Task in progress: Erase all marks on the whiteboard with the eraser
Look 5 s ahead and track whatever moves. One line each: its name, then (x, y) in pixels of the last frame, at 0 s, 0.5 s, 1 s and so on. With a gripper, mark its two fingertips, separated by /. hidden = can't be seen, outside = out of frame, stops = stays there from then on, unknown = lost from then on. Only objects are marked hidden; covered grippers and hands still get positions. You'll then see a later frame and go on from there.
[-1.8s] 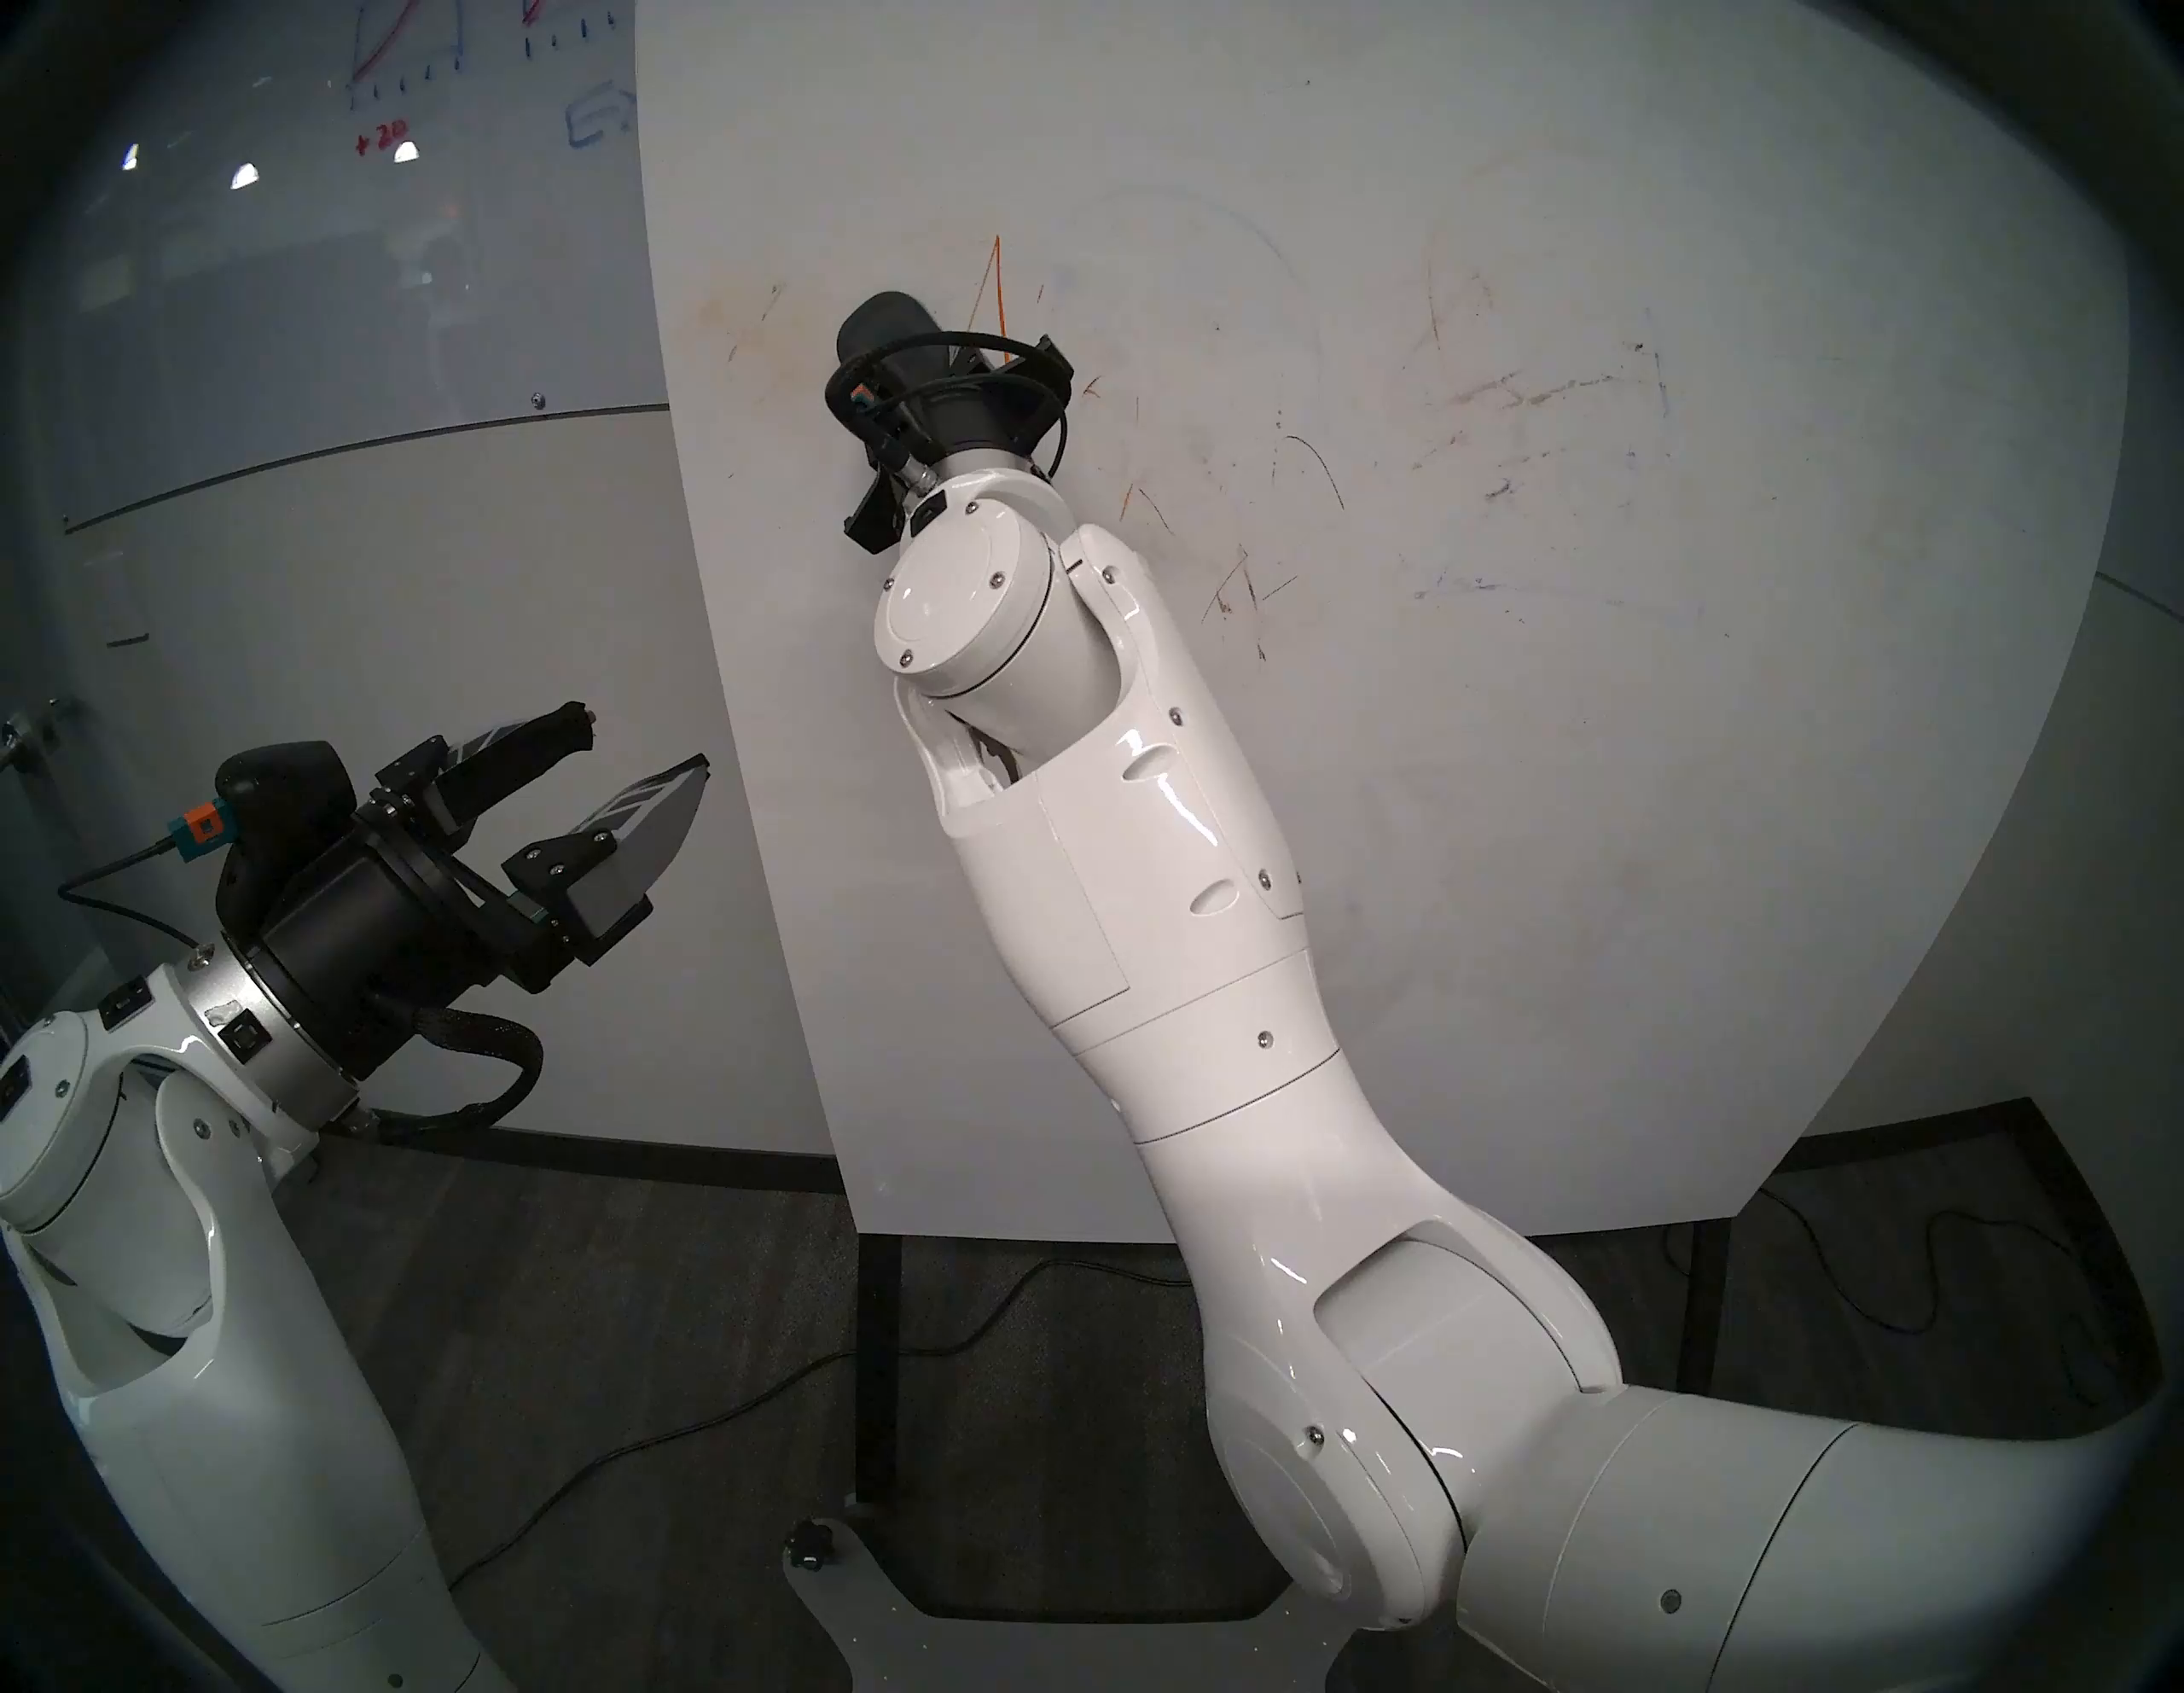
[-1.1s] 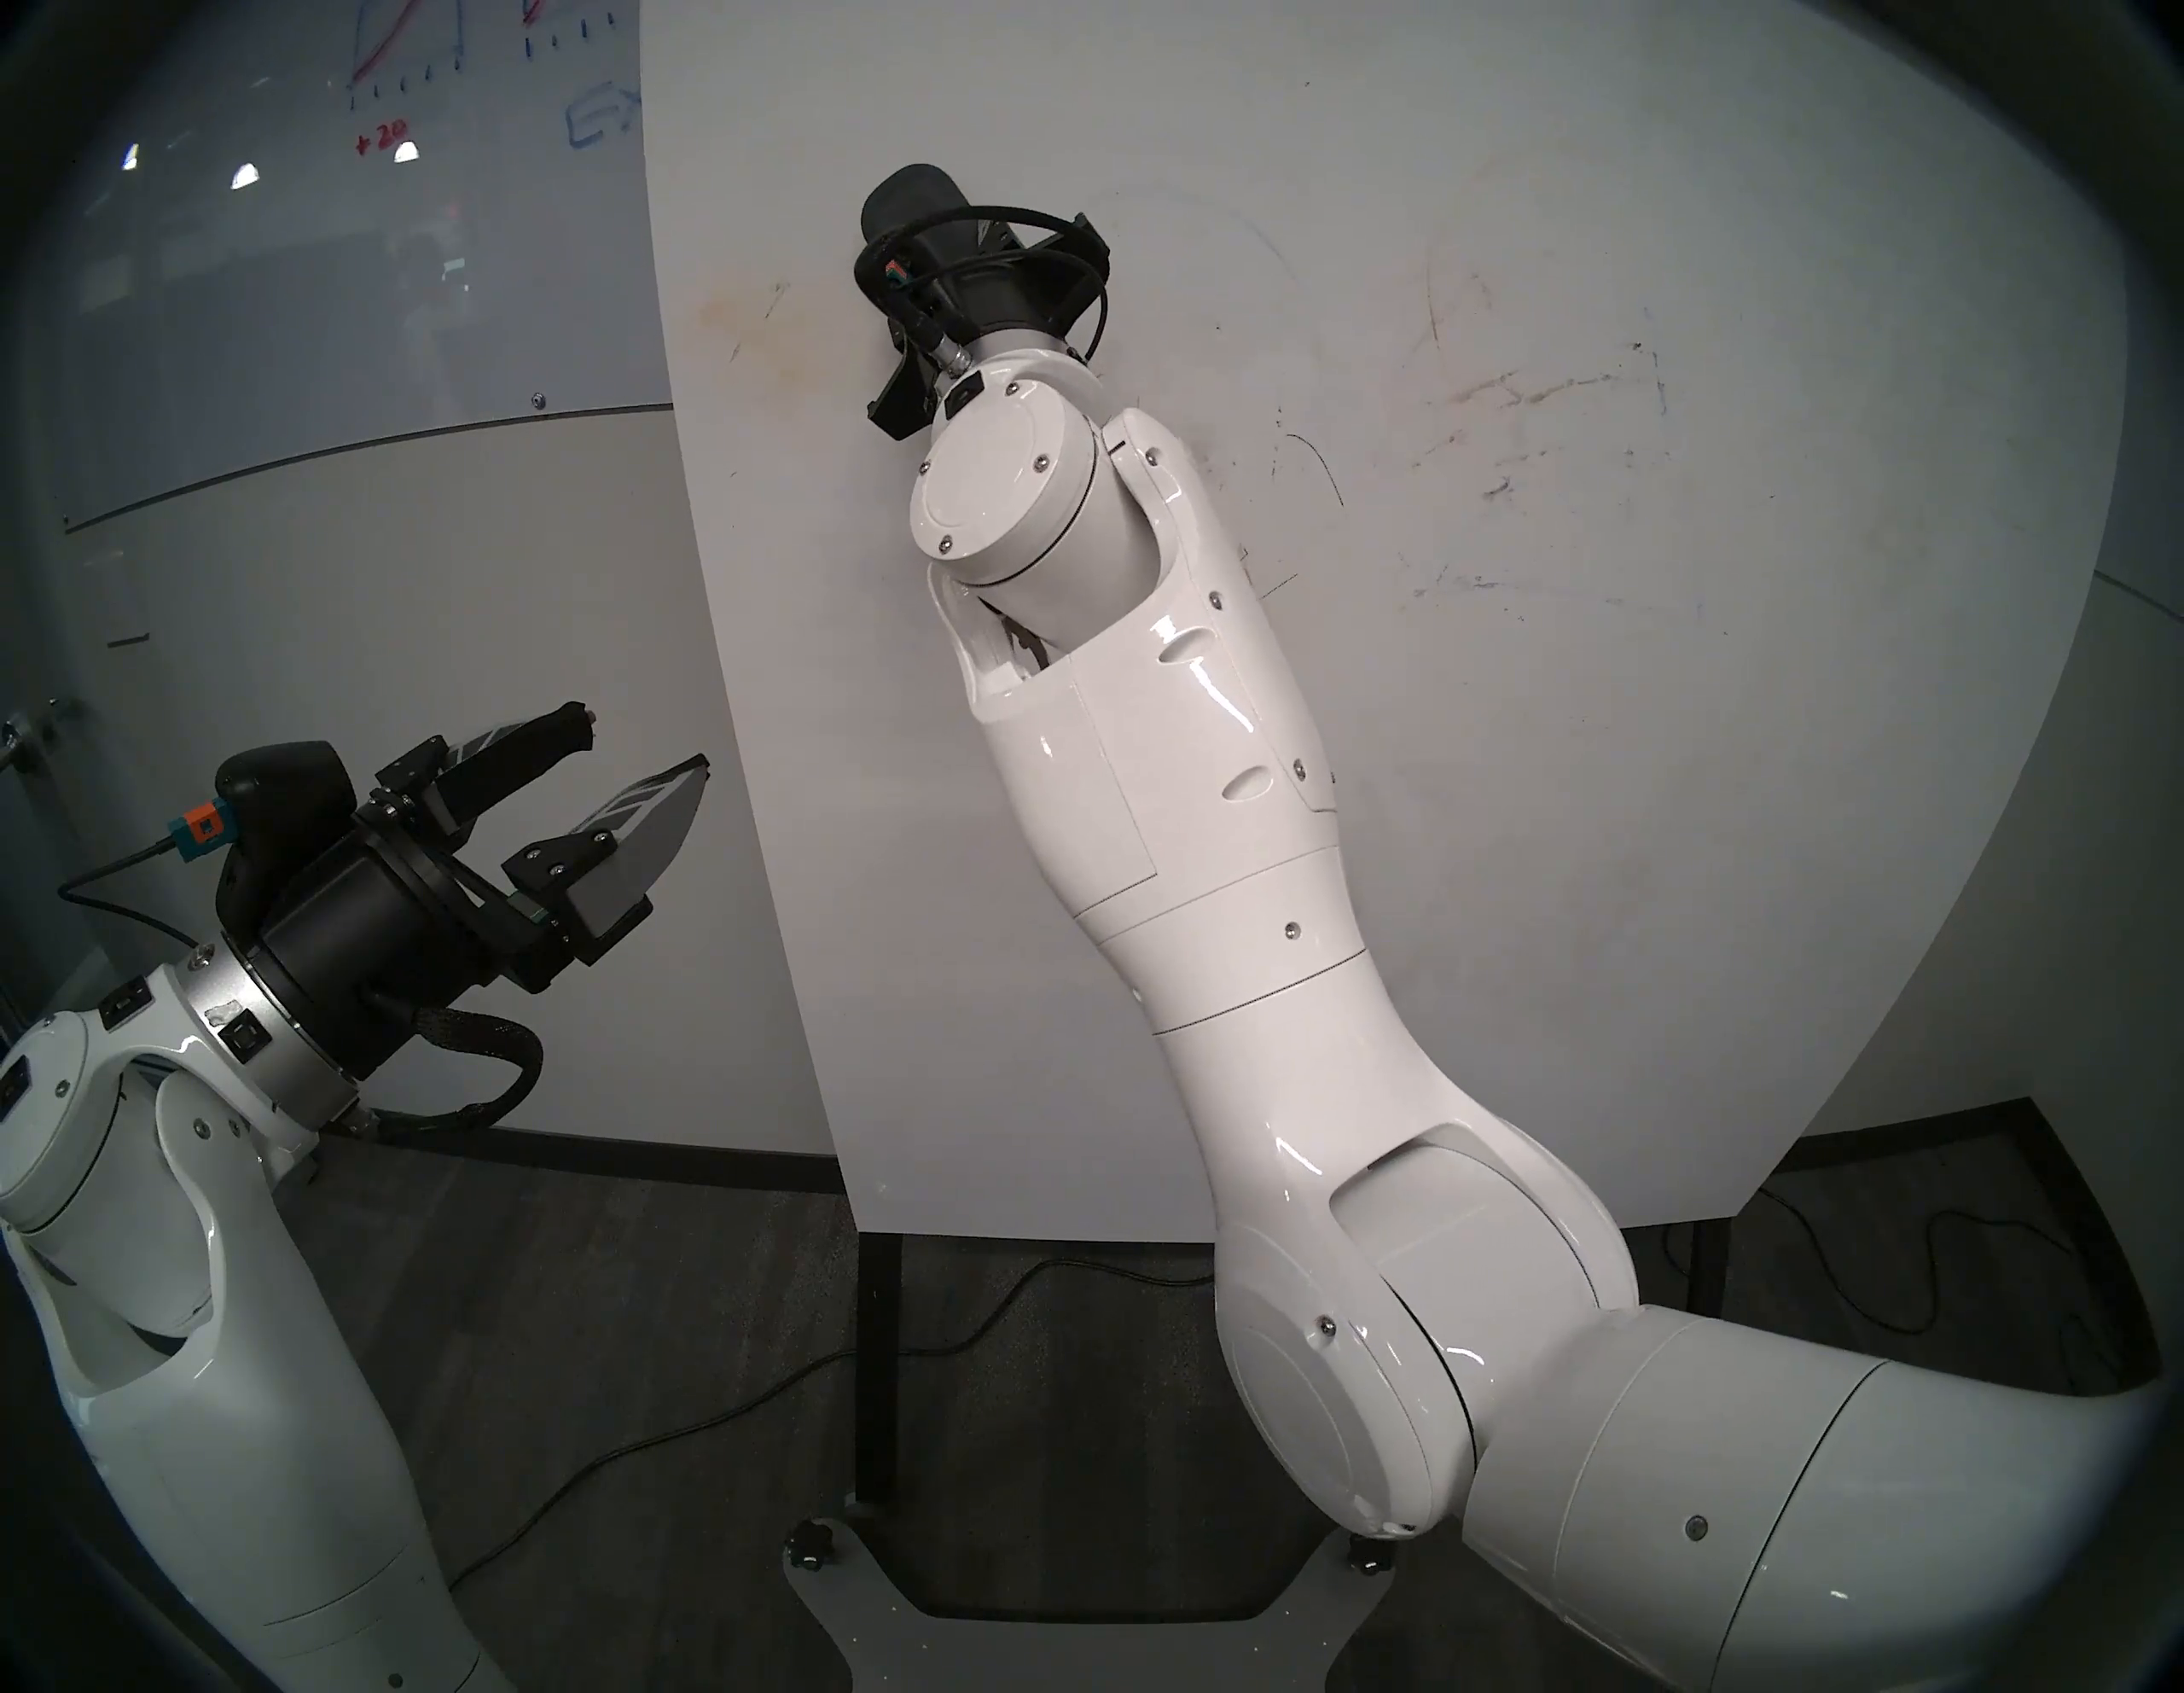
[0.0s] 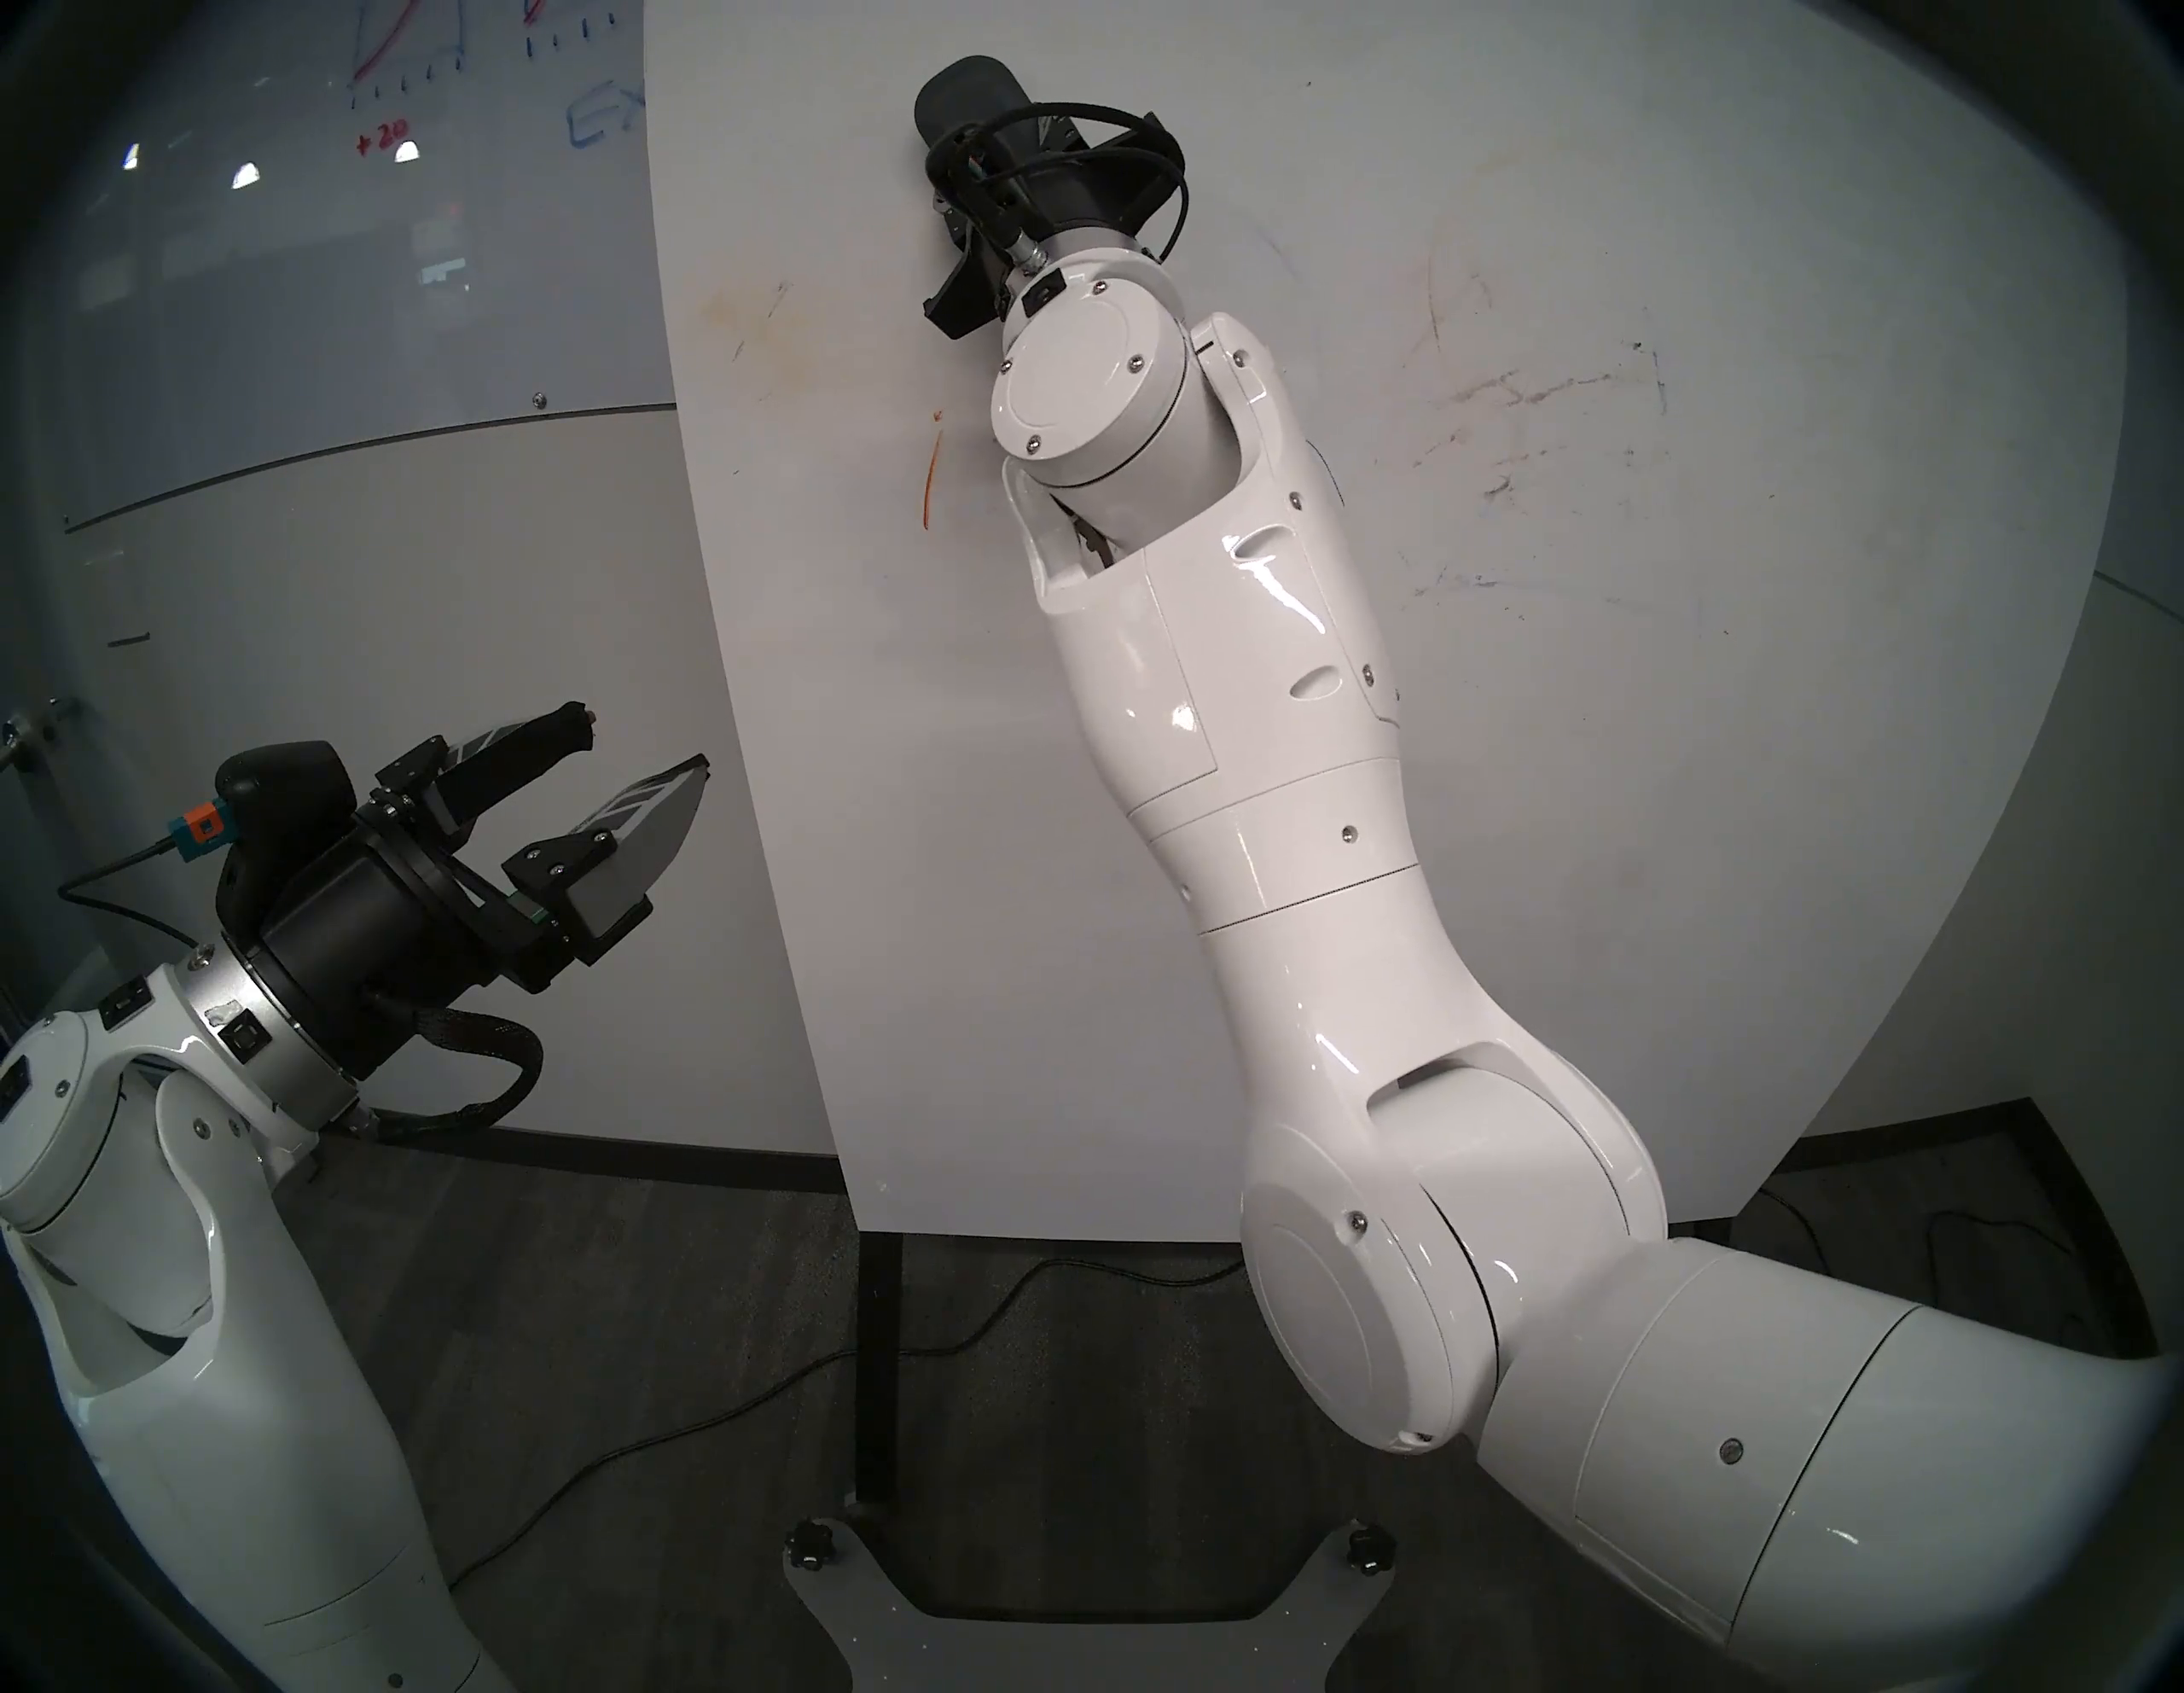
dark gray eraser: (990, 147) (1024, 152) (1059, 163) (1099, 195) (1132, 231) (1163, 275) (1192, 318) (1219, 364) (1241, 428) (1262, 492) (1280, 543)
right gripper: (945, 198)/(1044, 164) (976, 200)/(1078, 170) (1007, 207)/(1113, 180) (1041, 235)/(1150, 212) (1074, 266)/(1184, 247) (1105, 301)/(1214, 288) (1134, 337)/(1245, 327) (1161, 383)/(1274, 377) (1184, 472)/(1298, 472) (1207, 560)/(1322, 566) (1241, 631)/(1354, 642)

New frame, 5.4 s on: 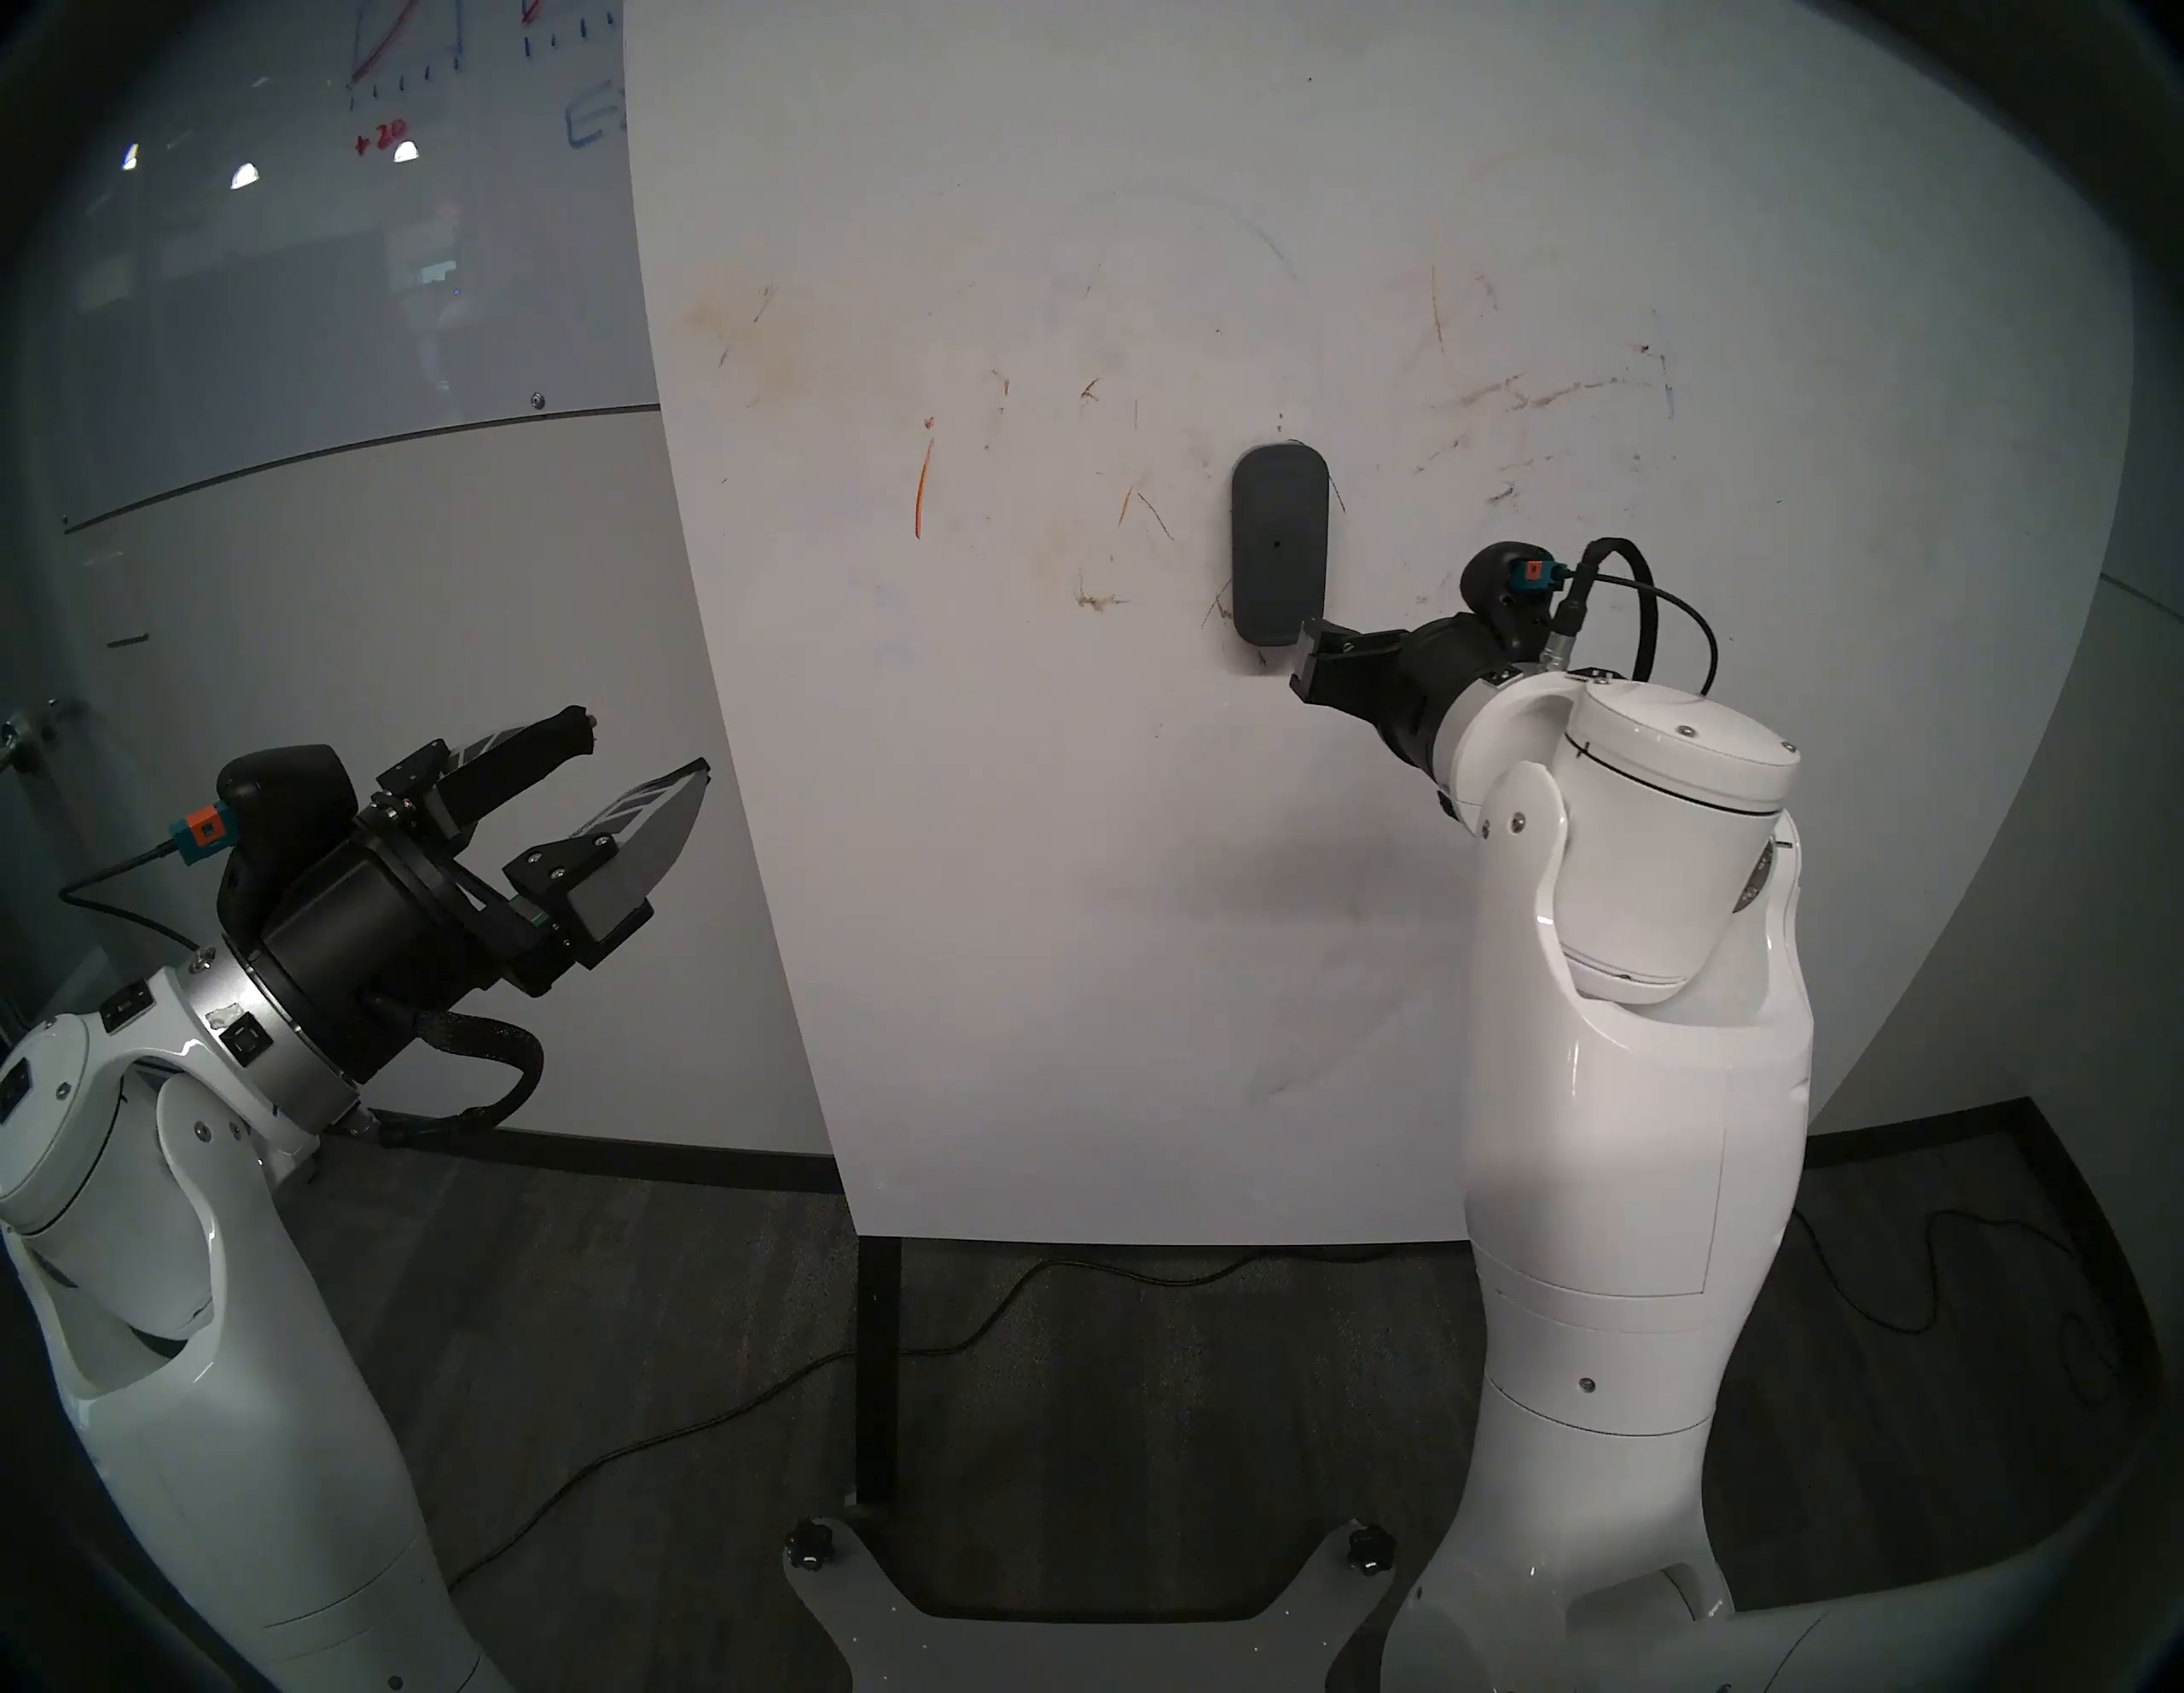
right gripper: (1307, 631)/(1406, 645) (1357, 629)/(1490, 643) (1318, 614)/(1464, 627) (1240, 603)/(1398, 615) (1164, 601)/(1334, 611) (1151, 585)/(1326, 595) (1153, 581)/(1336, 588) (1162, 572)/(1343, 579) (1173, 563)/(1350, 570) (1185, 555)/(1357, 561) (1215, 534)/(1372, 541)

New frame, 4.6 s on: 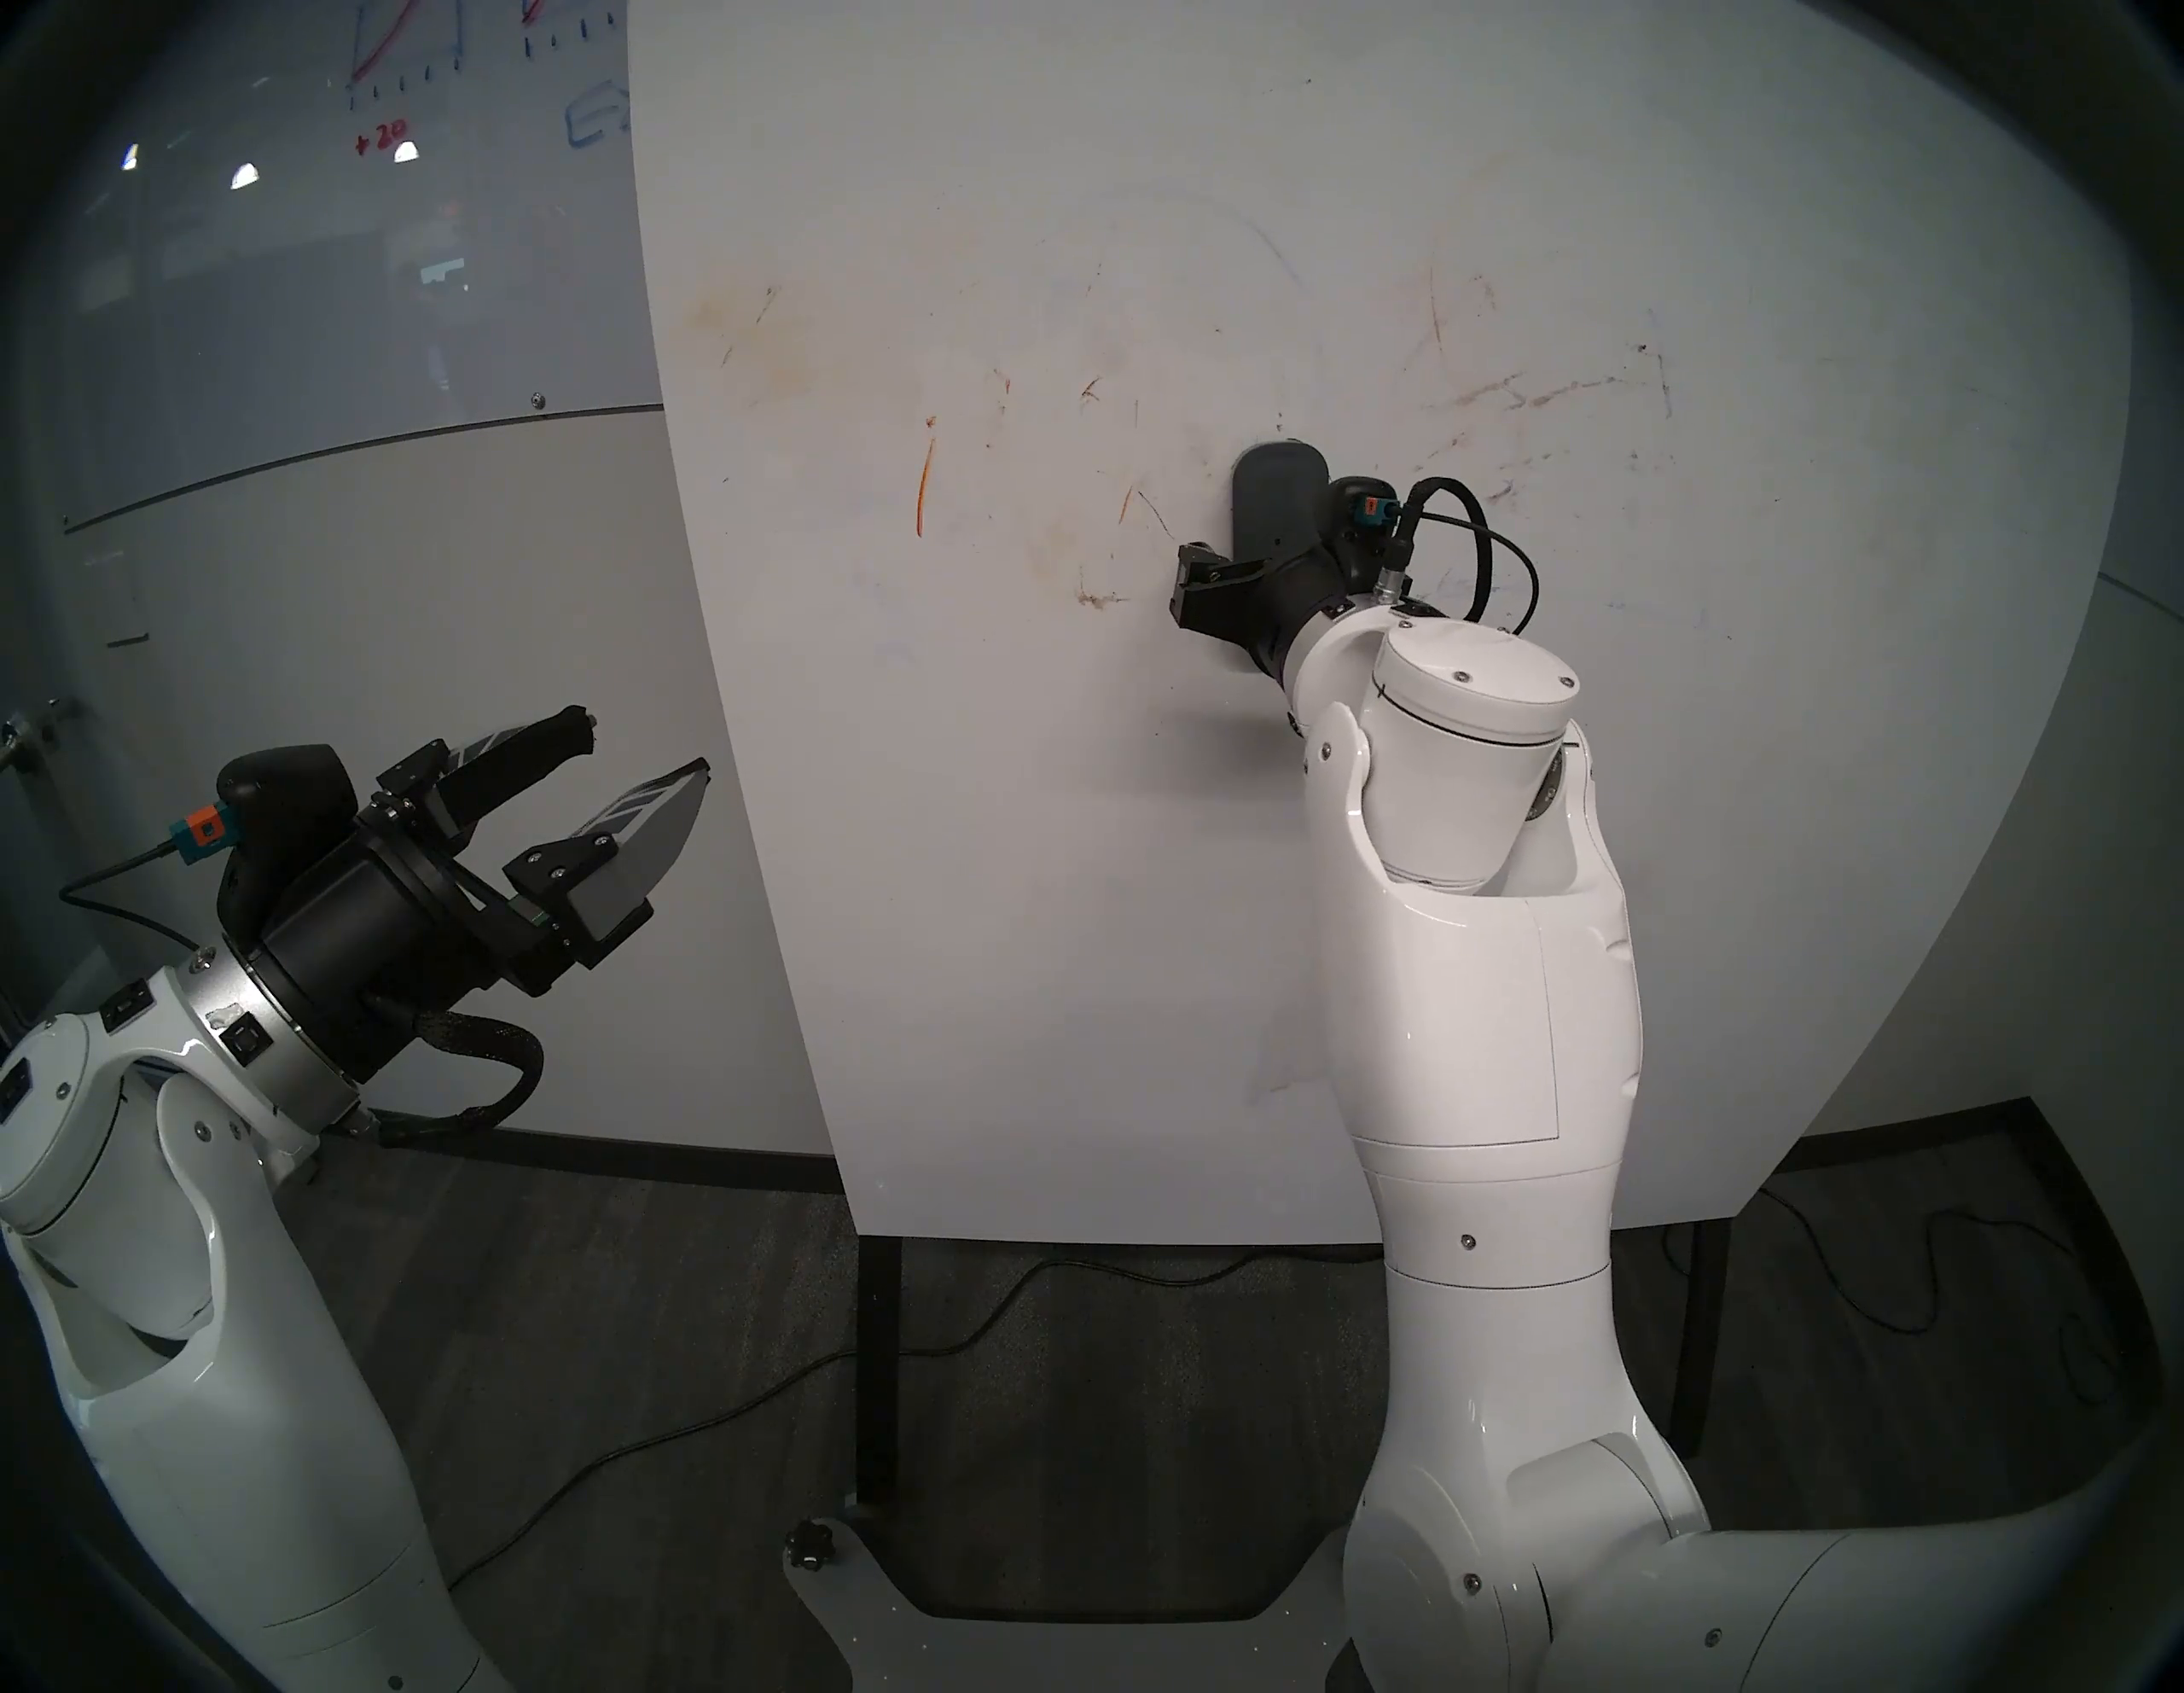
dark gray eraser: (1280, 543) (1280, 543) (1293, 539) (1297, 543) (1201, 527) (1104, 512) (1033, 499) (968, 486) (918, 481) stops
right gripper: (1187, 553)/(1358, 560) (1222, 529)/(1375, 536) (1246, 509)/(1362, 522) (1252, 509)/(1358, 526) (1155, 496)/(1260, 512) (1057, 484)/(1163, 498) (983, 474)/(1090, 485) (914, 465)/(1023, 473) (863, 468)/(973, 461) stops

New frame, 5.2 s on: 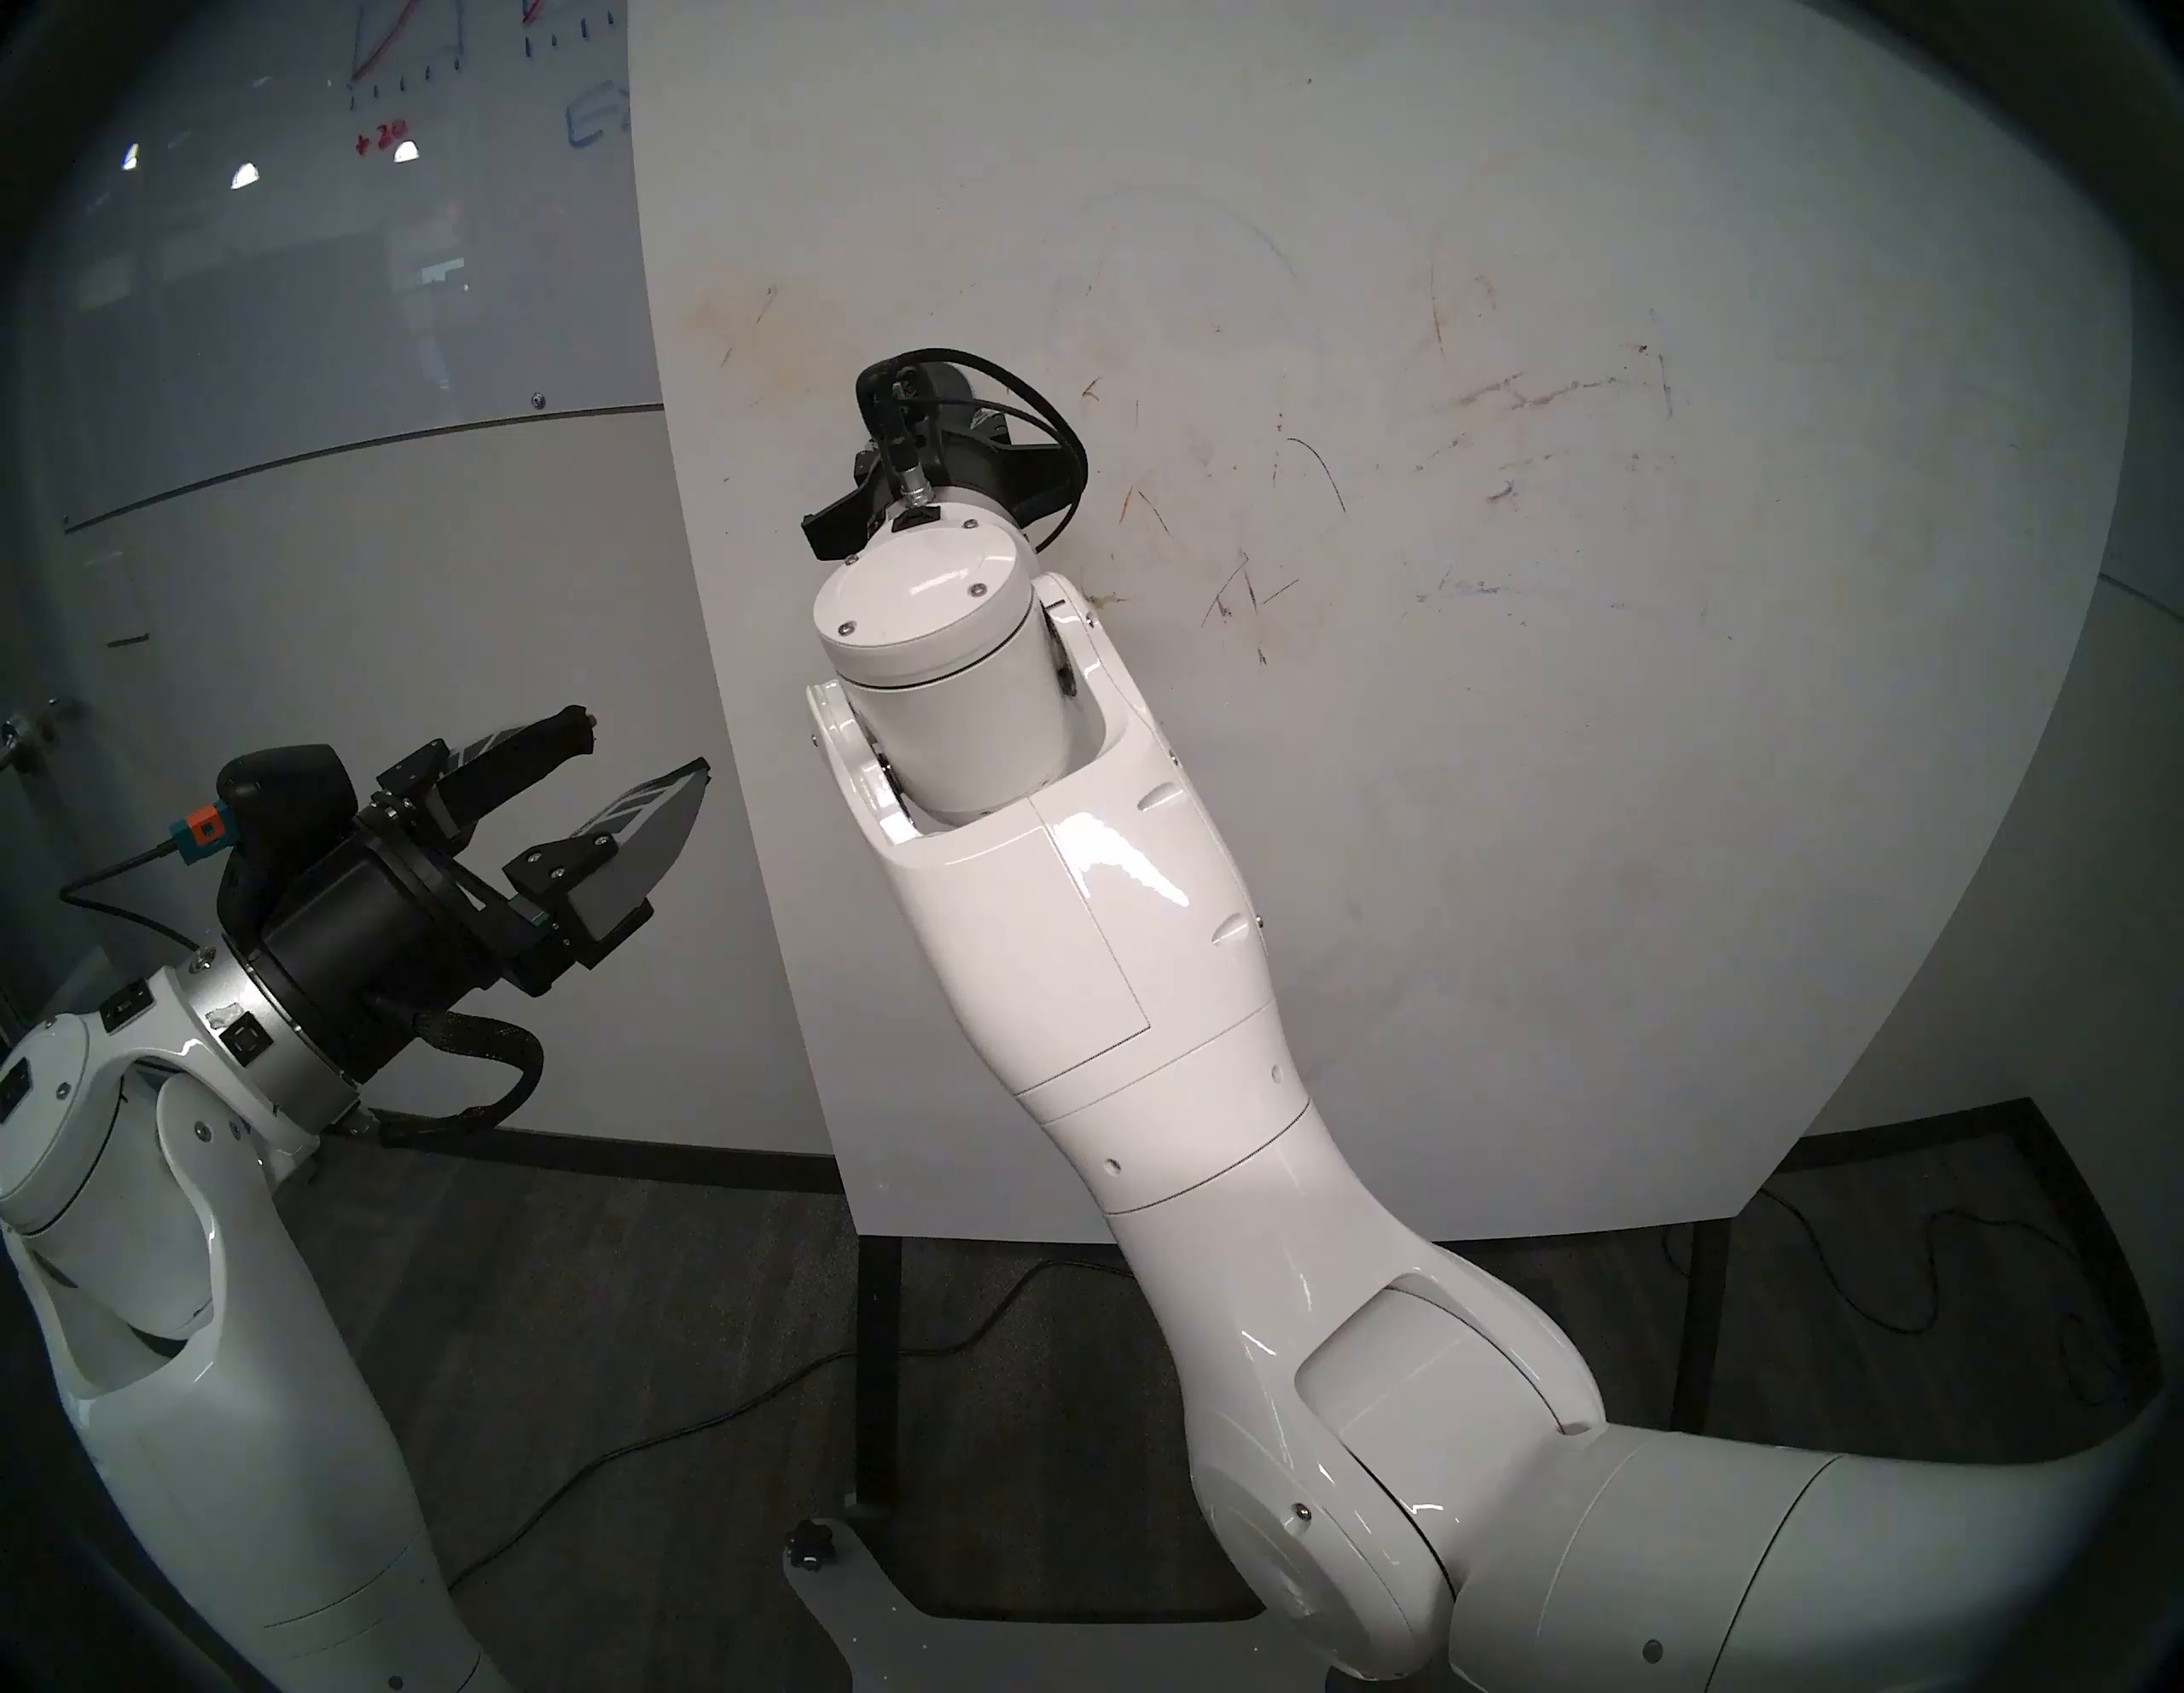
dark gray eraser: (928, 464) (962, 416) (1033, 351) (1116, 294) (1177, 294) (1232, 362) (1237, 440) (1216, 491) (1167, 516) (1119, 541) (1106, 546)
right gripper: (867, 474)/(979, 444) (897, 423)/(1014, 396) (968, 352)/(1084, 335) (1051, 287)/(1167, 283) (1116, 276)/(1232, 280) (1181, 338)/(1290, 348) (1187, 410)/(1294, 425) (1161, 462)/(1270, 474) (1113, 489)/(1222, 499) (1064, 517)/(1173, 524) (1049, 530)/(1161, 529)

